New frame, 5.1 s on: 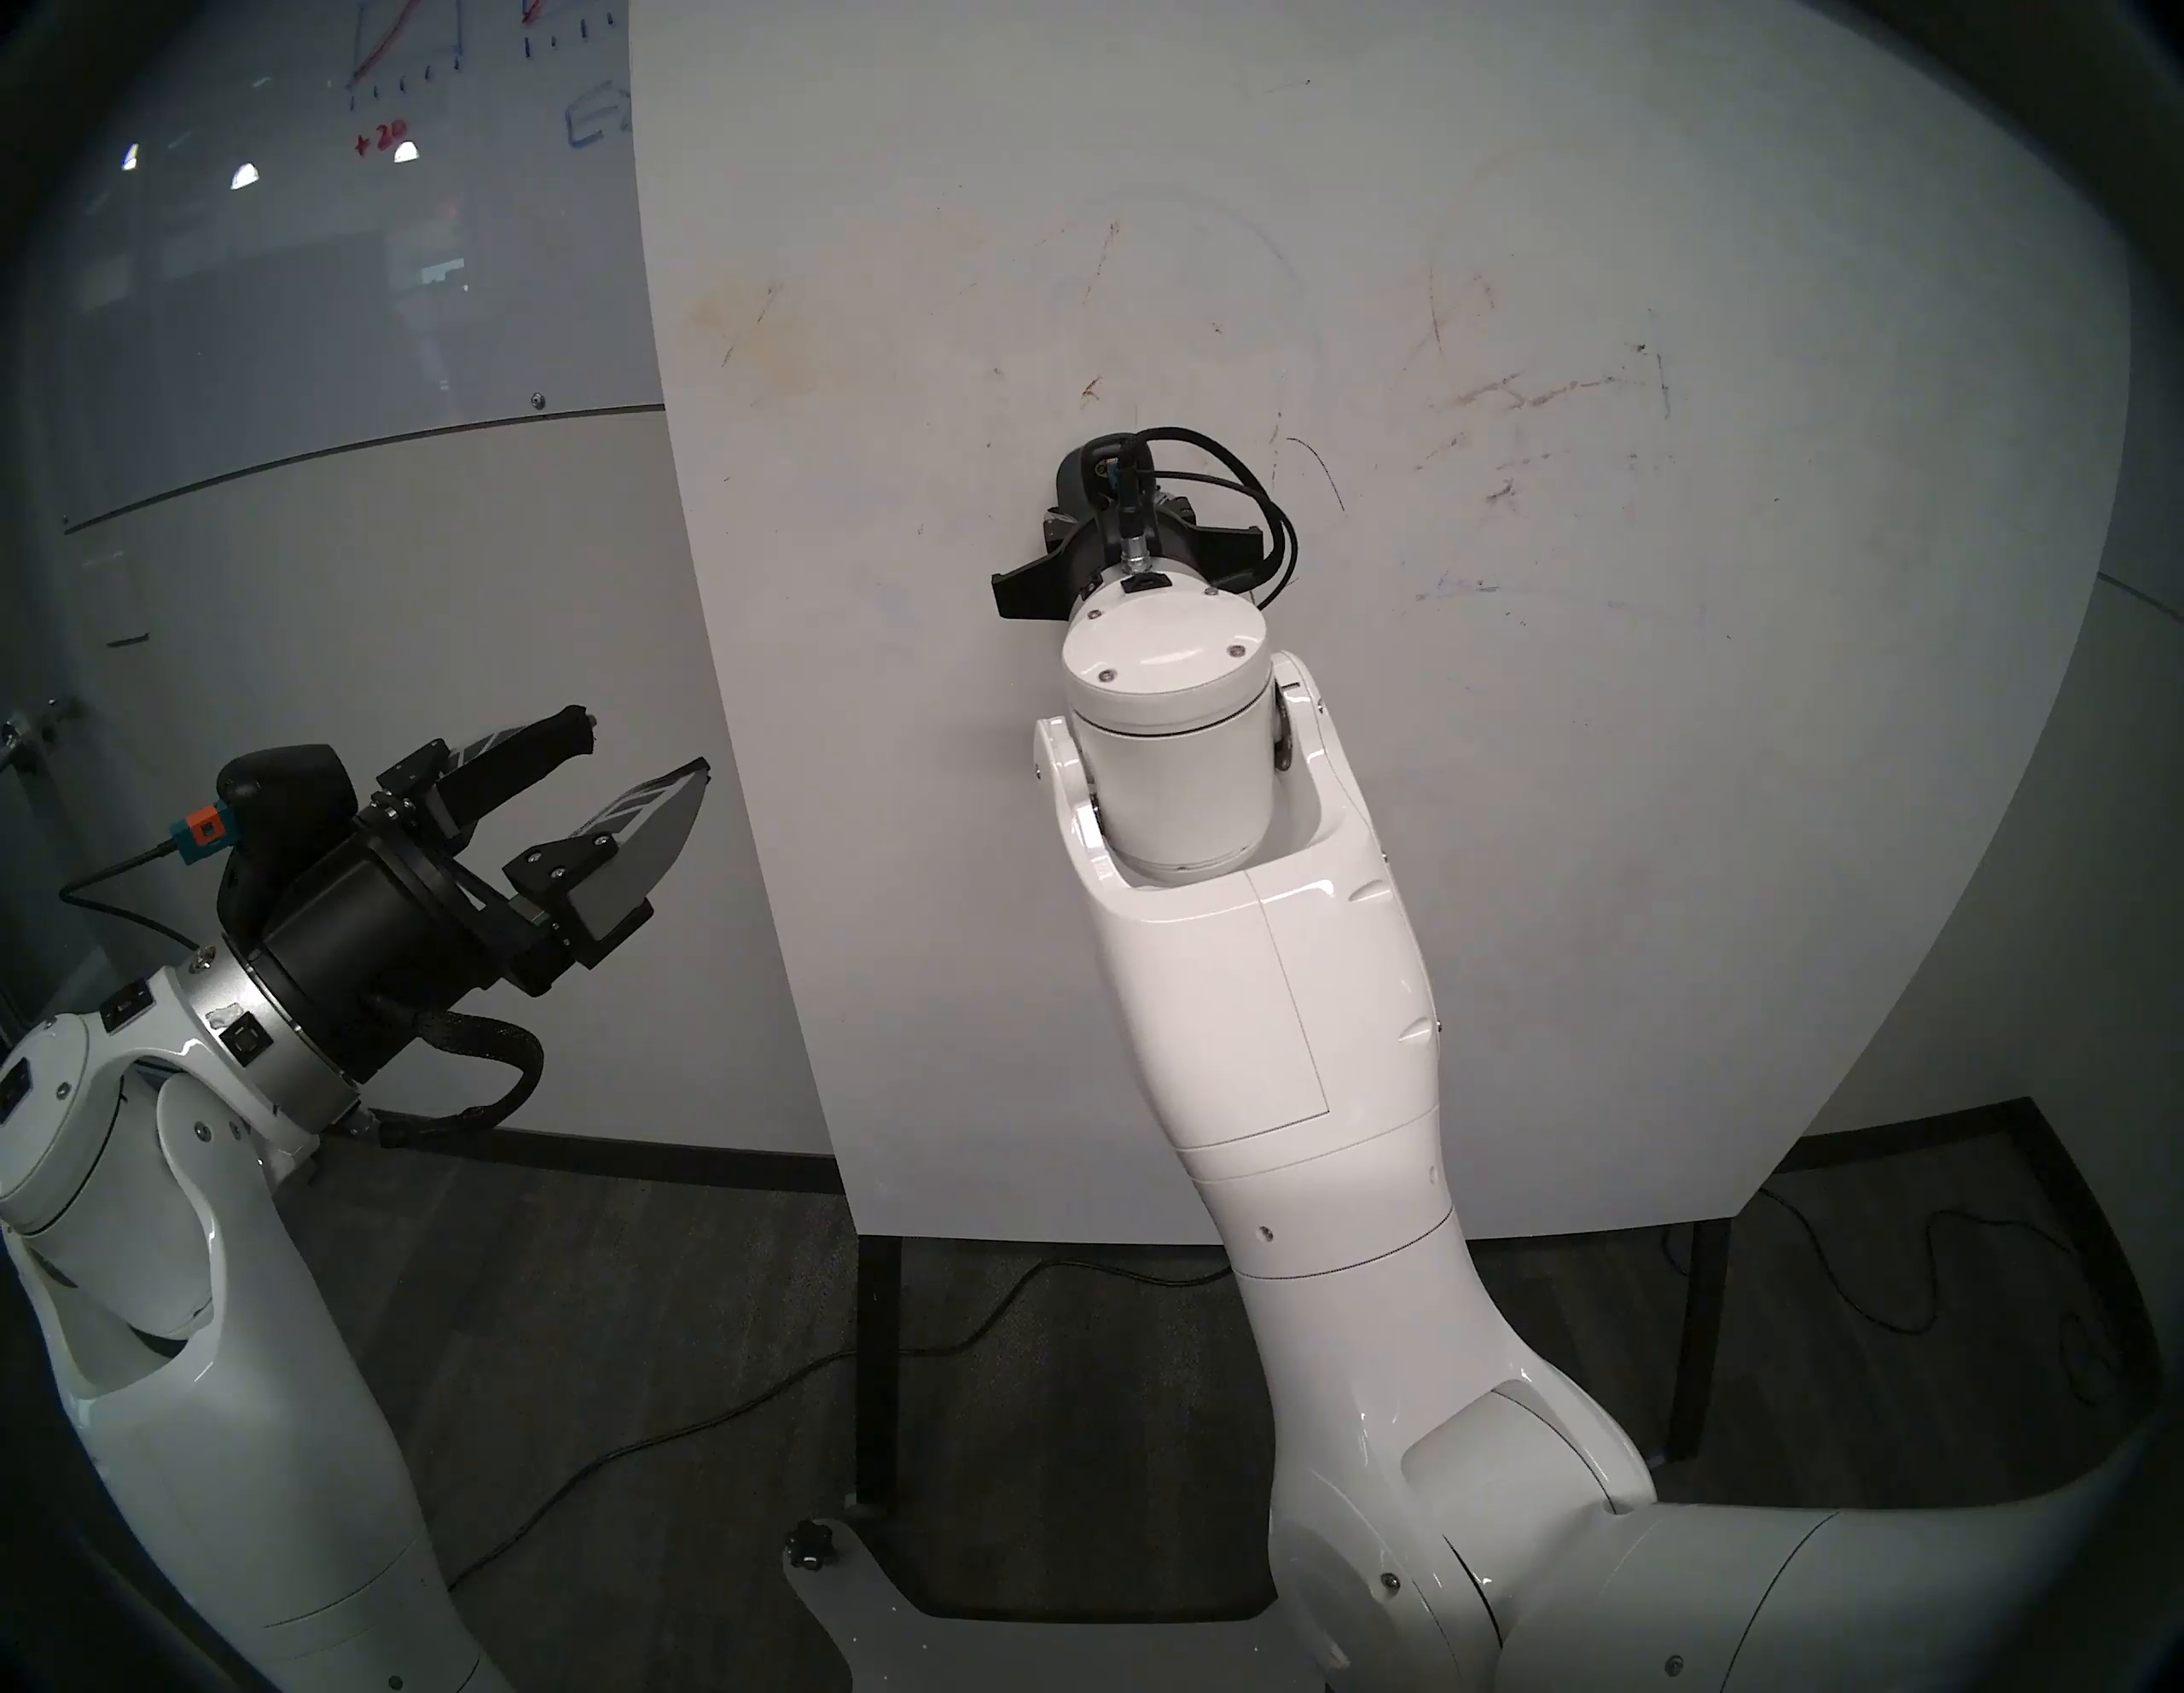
dark gray eraser: (1106, 546) (1106, 546) (1164, 512) (1222, 478) (1280, 444) (1320, 437) (1350, 433) stops
right gripper: (1048, 532)/(1160, 529) (1048, 532)/(1160, 522) (1106, 497)/(1218, 492) (1164, 462)/(1276, 461) (1222, 427)/(1334, 430) (1262, 416)/(1375, 424) (1282, 412)/(1416, 419) (1272, 416)/(1452, 416) (1275, 411)/(1461, 412) (1297, 396)/(1479, 401) (1298, 370)/(1480, 383)

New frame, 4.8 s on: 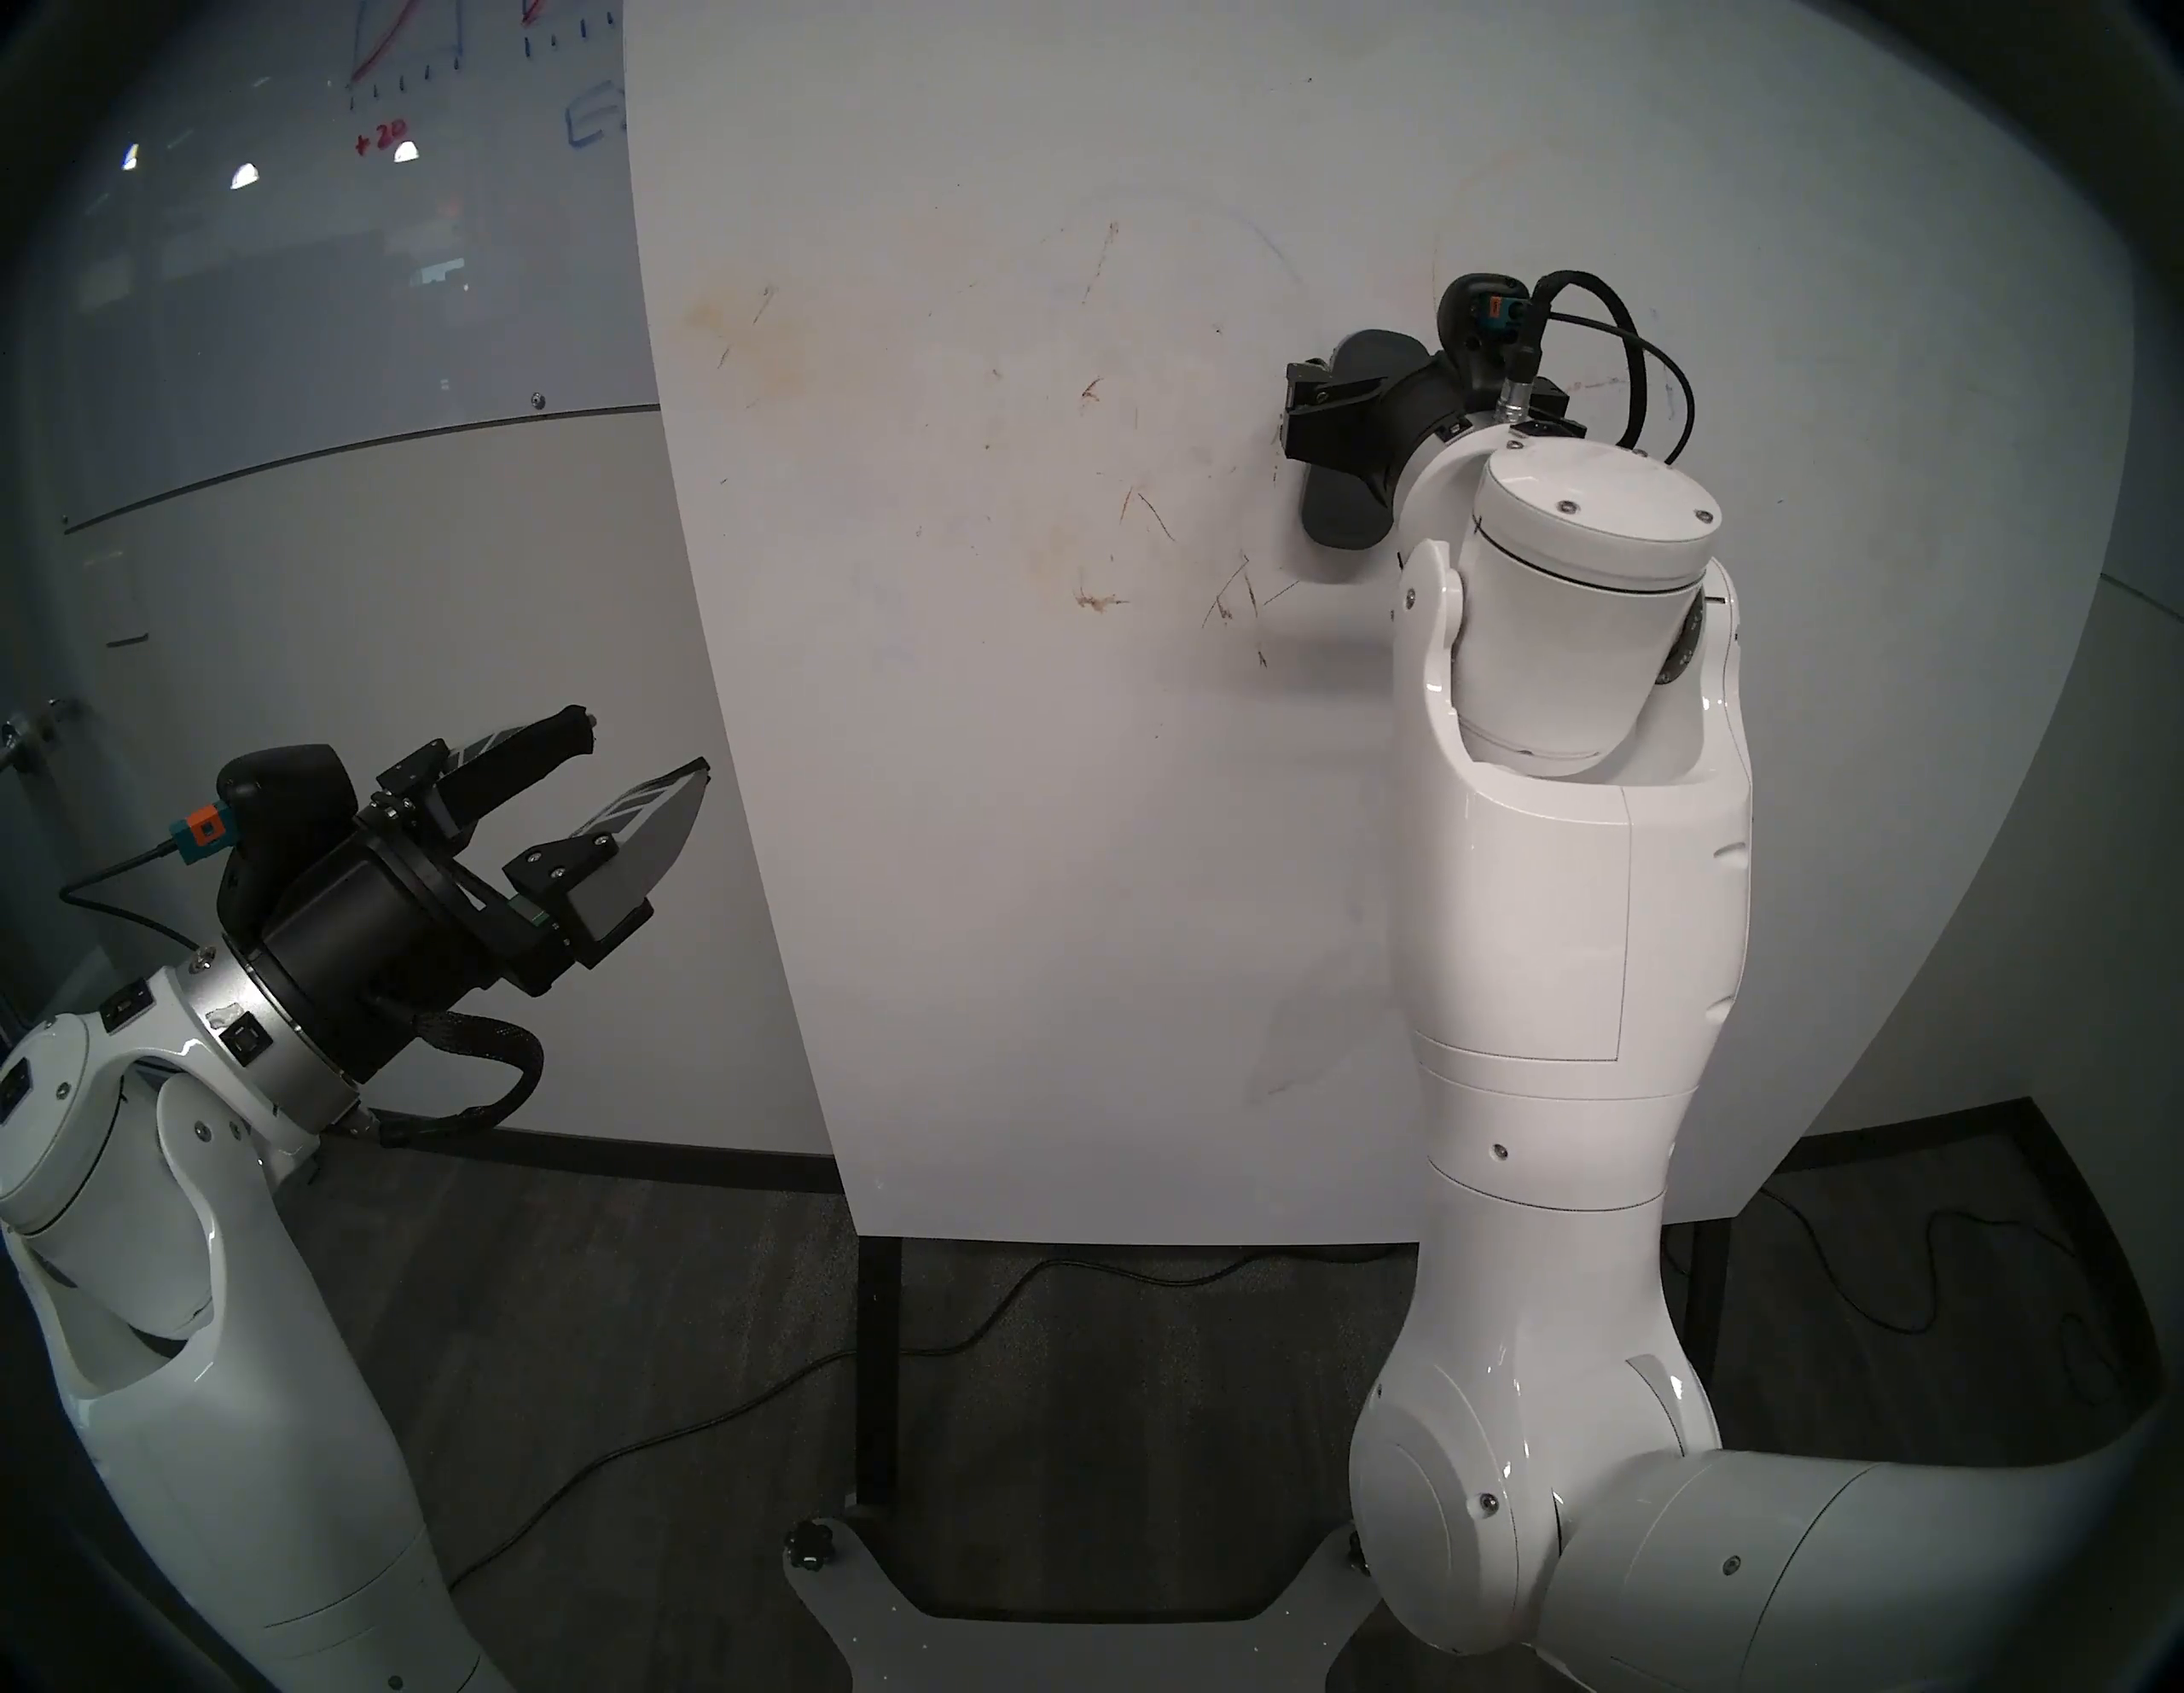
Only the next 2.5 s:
right gripper: (1297, 376)/(1481, 386) (1300, 362)/(1478, 379) (1344, 457)/(1495, 474) (1375, 508)/(1524, 521) (1406, 558)/(1554, 568) (1437, 608)/(1583, 614)

